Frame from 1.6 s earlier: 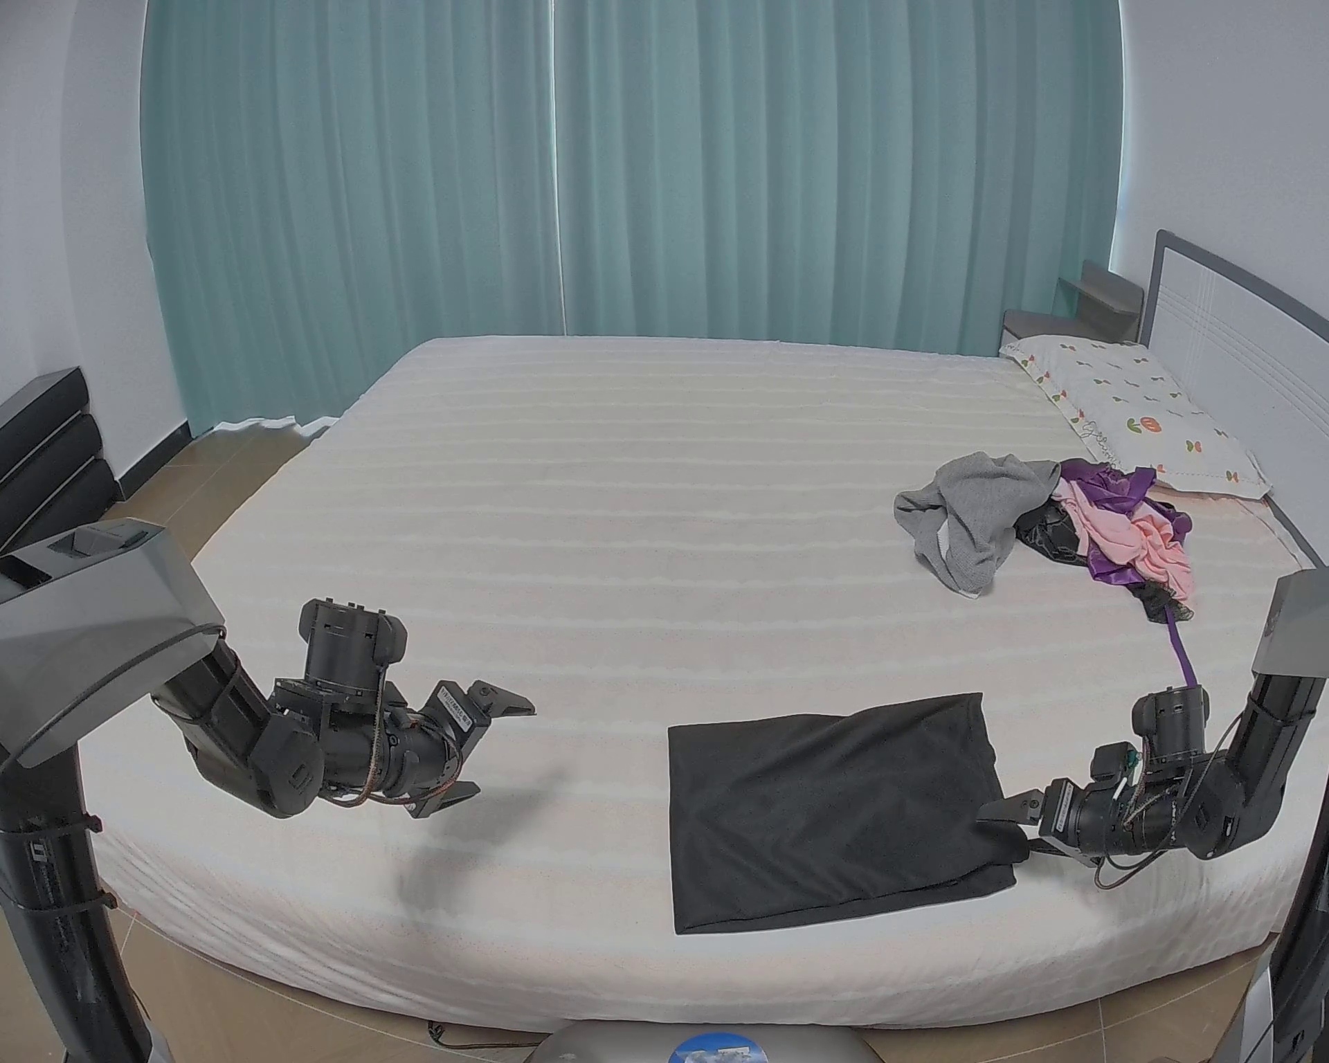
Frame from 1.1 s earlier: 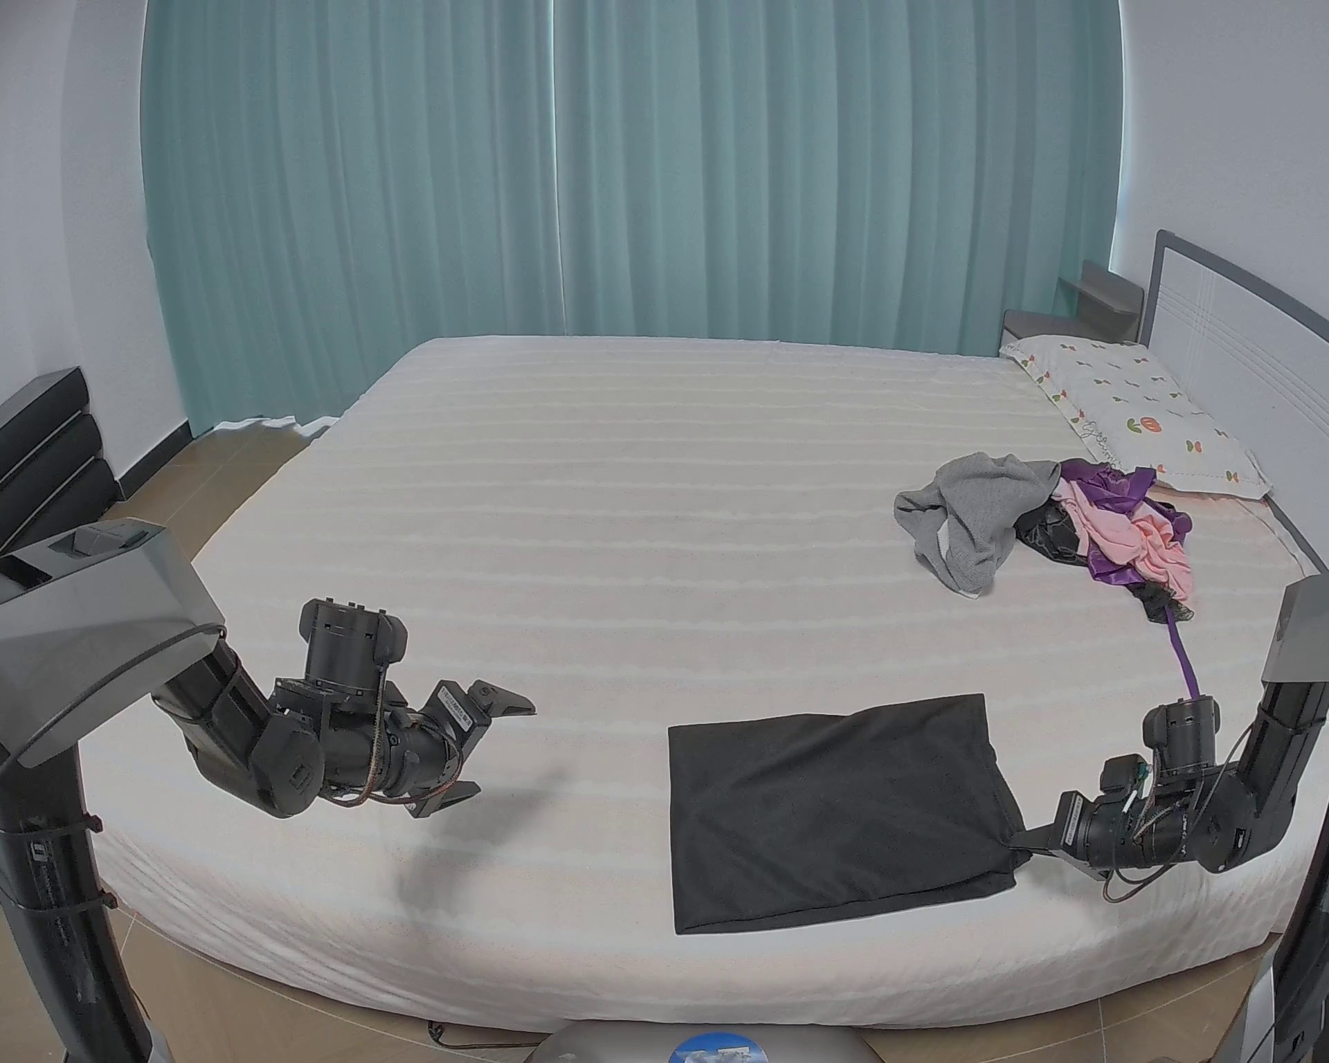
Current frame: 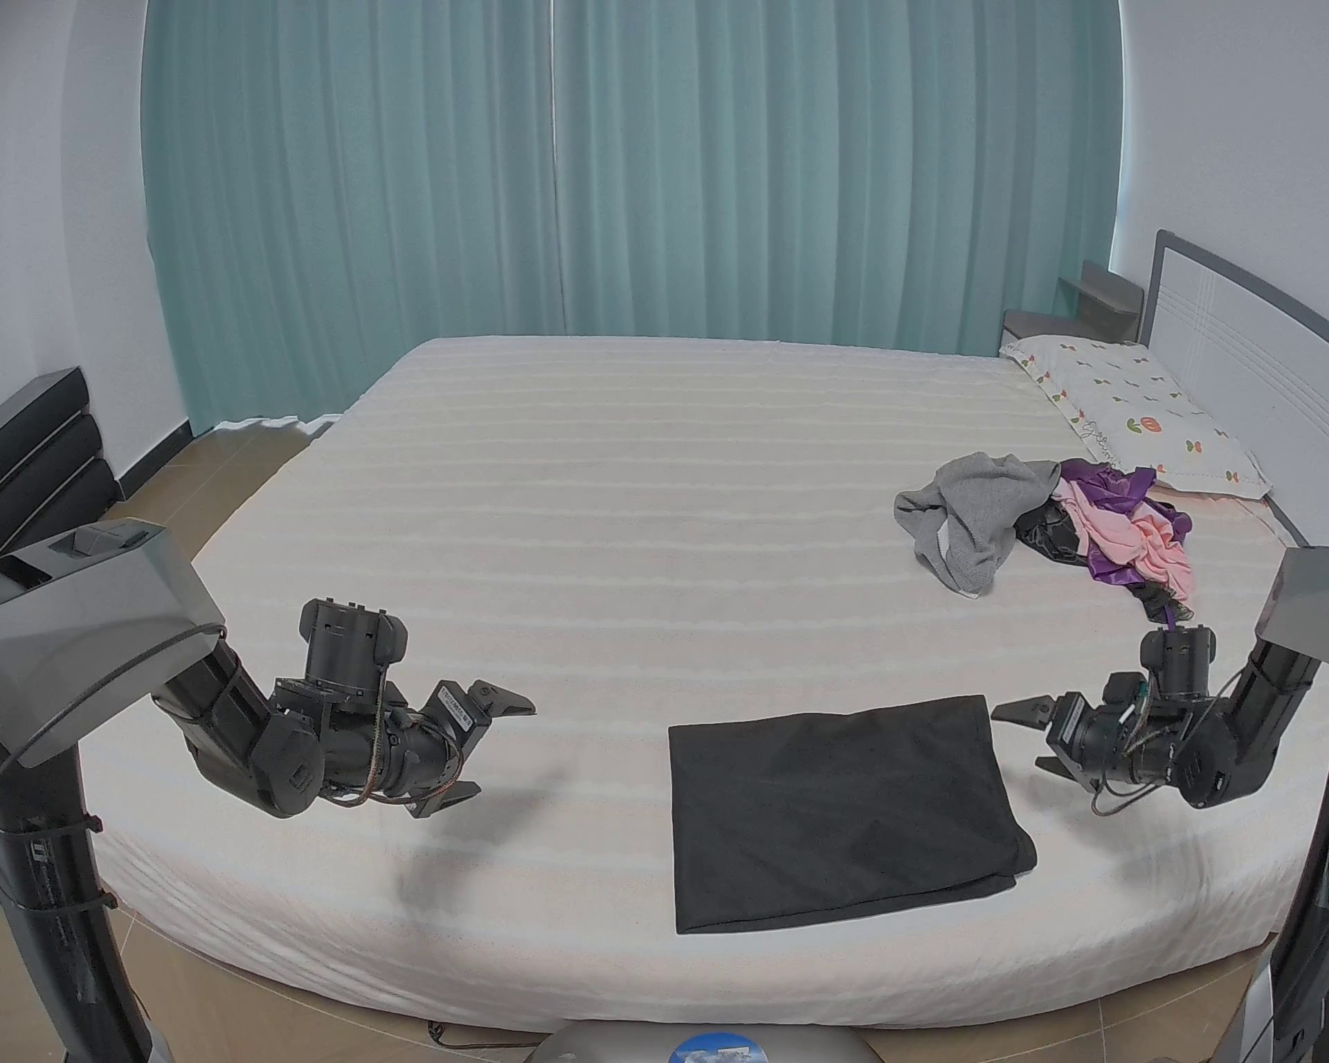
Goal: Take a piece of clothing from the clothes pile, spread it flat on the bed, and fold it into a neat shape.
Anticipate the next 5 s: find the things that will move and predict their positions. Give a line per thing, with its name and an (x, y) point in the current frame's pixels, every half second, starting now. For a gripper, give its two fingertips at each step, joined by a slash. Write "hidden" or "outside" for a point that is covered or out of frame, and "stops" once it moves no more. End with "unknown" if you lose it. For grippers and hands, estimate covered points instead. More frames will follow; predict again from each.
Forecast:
black folded garment: (841, 814) (843, 813) (845, 812) (847, 812) (847, 812) (841, 794) (831, 786) (772, 789) (737, 798) stops
robot's left gripper: (477, 787)/(530, 711) (477, 787)/(531, 711) (478, 787)/(531, 712) (478, 789)/(532, 714) (480, 790)/(535, 715) (487, 786)/(541, 710) (494, 775)/(546, 698) (500, 763)/(553, 687) (527, 724)/(587, 661) (558, 724)/(624, 675) (580, 701)/(584, 698)
robot's right gripper: (995, 717)/(1038, 764) (941, 677)/(983, 721) (969, 703)/(971, 706) (981, 700)/(983, 703) (967, 681)/(1009, 730) (985, 693)/(1026, 745) (982, 694)/(1020, 751) (984, 687)/(1016, 751) (965, 694)/(999, 756) (913, 691)/(954, 748) (887, 671)/(933, 727)

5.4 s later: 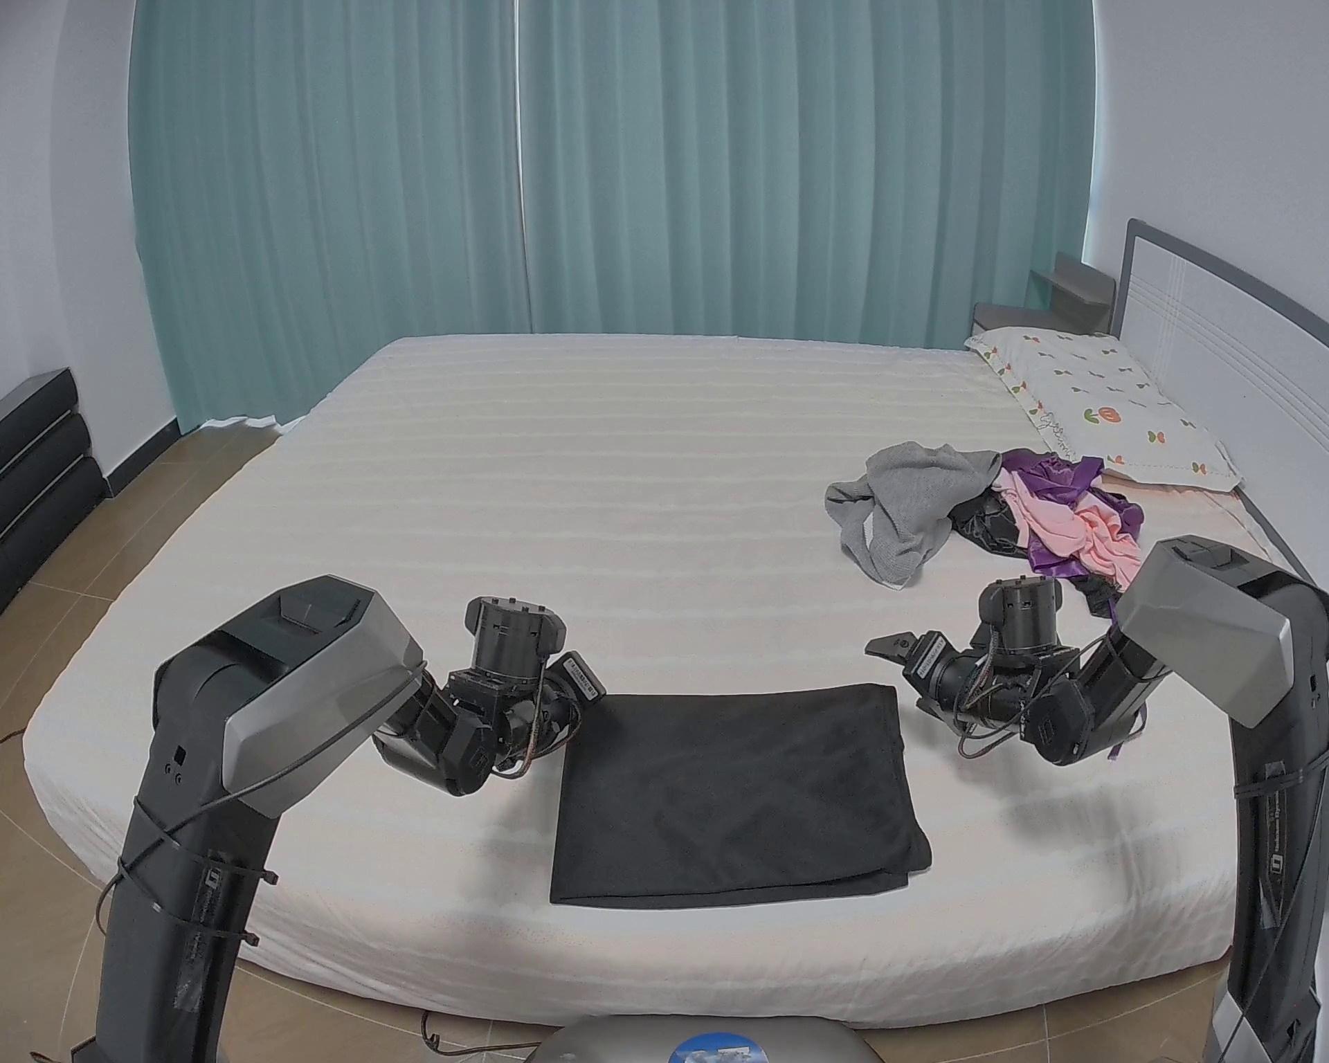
robot's left gripper: (576, 693)/(580, 690) (576, 694)/(580, 691) (576, 694)/(580, 691) (548, 715)/(607, 667) (550, 760)/(616, 709) (564, 781)/(639, 744) (568, 784)/(644, 753) (600, 775)/(605, 773) stops
robot's right gripper: (871, 653)/(920, 706) (889, 683)/(892, 685) (895, 688)/(898, 691) (875, 665)/(927, 708) (928, 658)/(969, 719) (963, 676)/(996, 741) stops

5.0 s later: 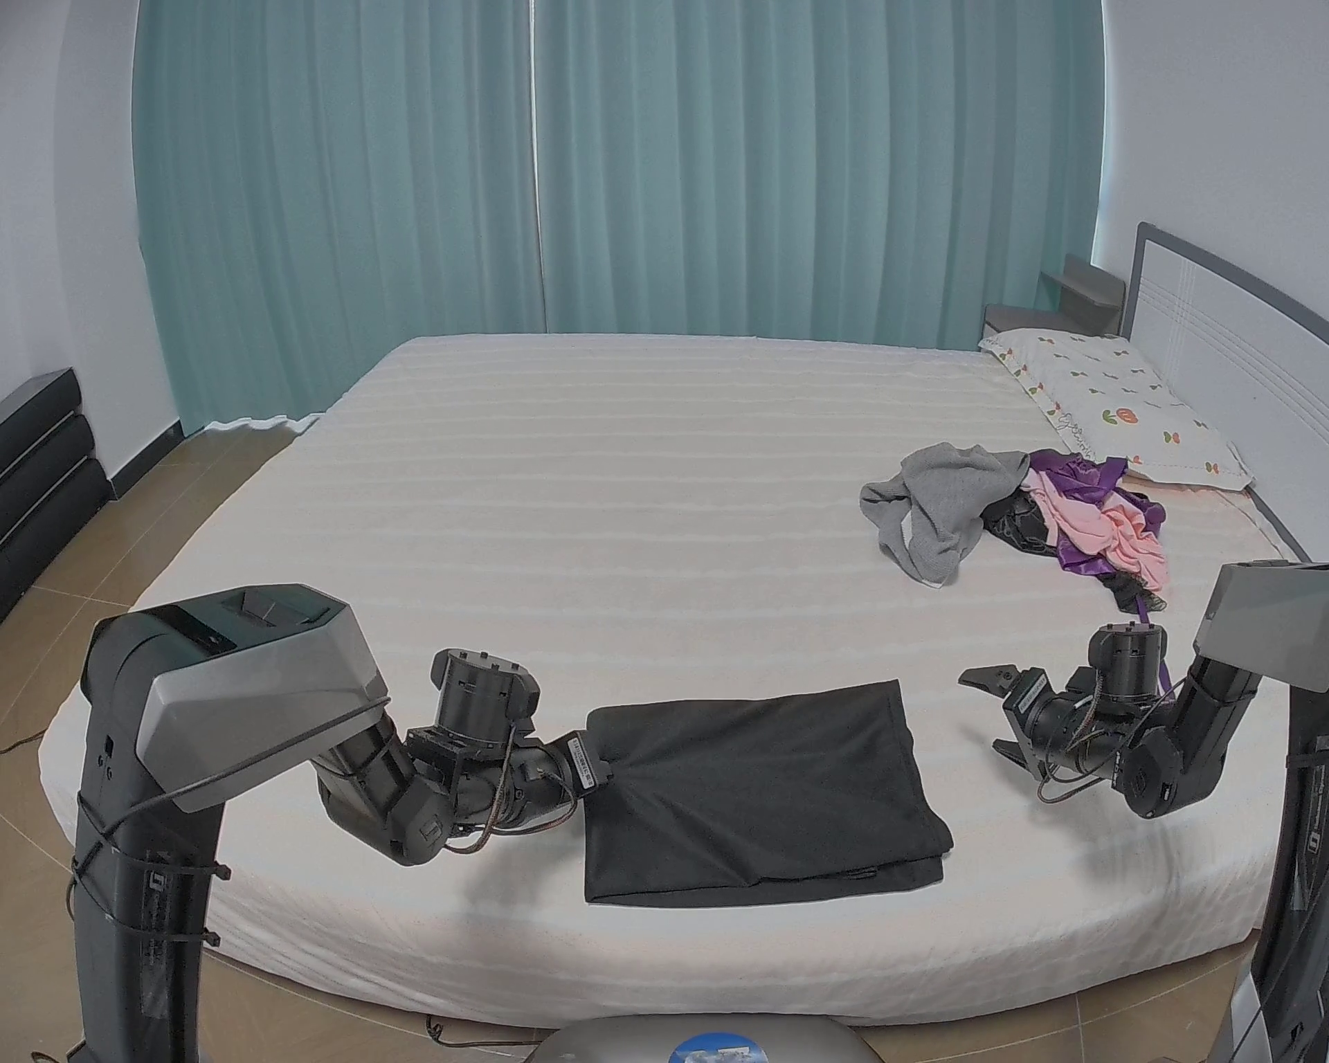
robot's left gripper: (598, 771)/(602, 769) (585, 767)/(590, 765) (580, 768)/(585, 766) (578, 769)/(583, 767) (587, 775)/(593, 772) (551, 793)/(627, 749) (523, 812)/(588, 749) (440, 749)/(499, 673) (254, 596)/(323, 514) (65, 626)/(135, 578) outside/(26, 727)
robot's right gripper: (963, 683)/(995, 746) (963, 685)/(995, 749) (963, 685)/(995, 749) (962, 685)/(995, 749) (963, 686)/(995, 749) (959, 695)/(992, 758) (940, 726)/(976, 786) (984, 690)/(1027, 748) (1144, 584)/(1190, 629) (1229, 733)/(1275, 728) (1275, 872)/outside

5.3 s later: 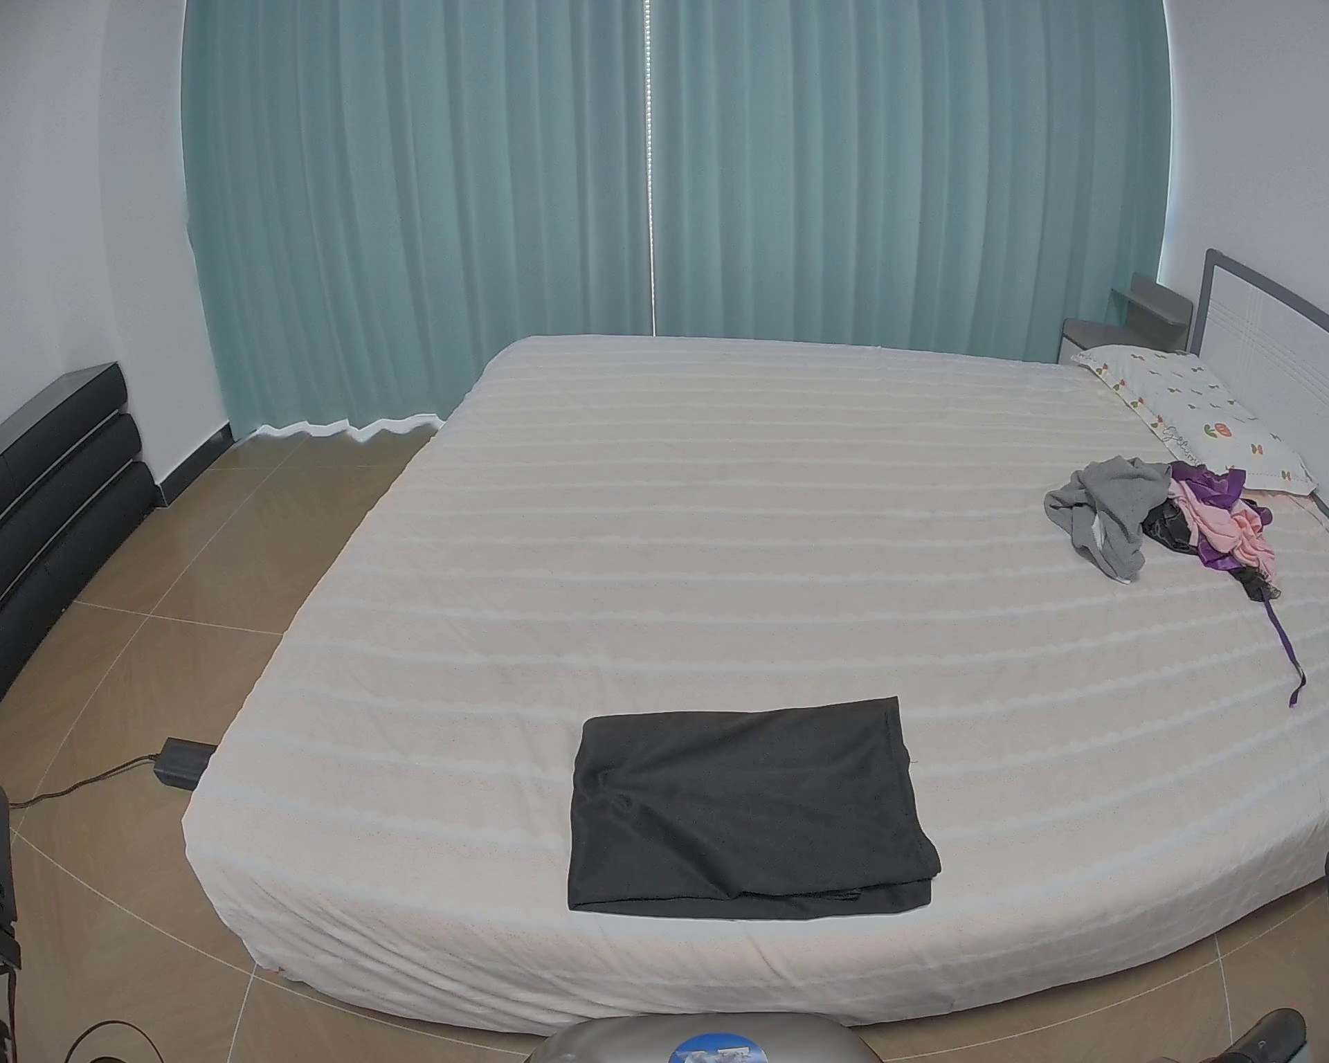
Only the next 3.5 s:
robot's left gripper: outside/(4, 789) outside outside/(52, 852) (32, 865)/(124, 908) (57, 880)/(147, 927) stops
robot's right gripper: outside (1324, 869)/outside (1318, 832)/outside (1266, 880)/outside (1247, 898)/(1317, 849) (1247, 898)/(1316, 849) (1246, 898)/(1315, 847) (1240, 906)/(1310, 850)

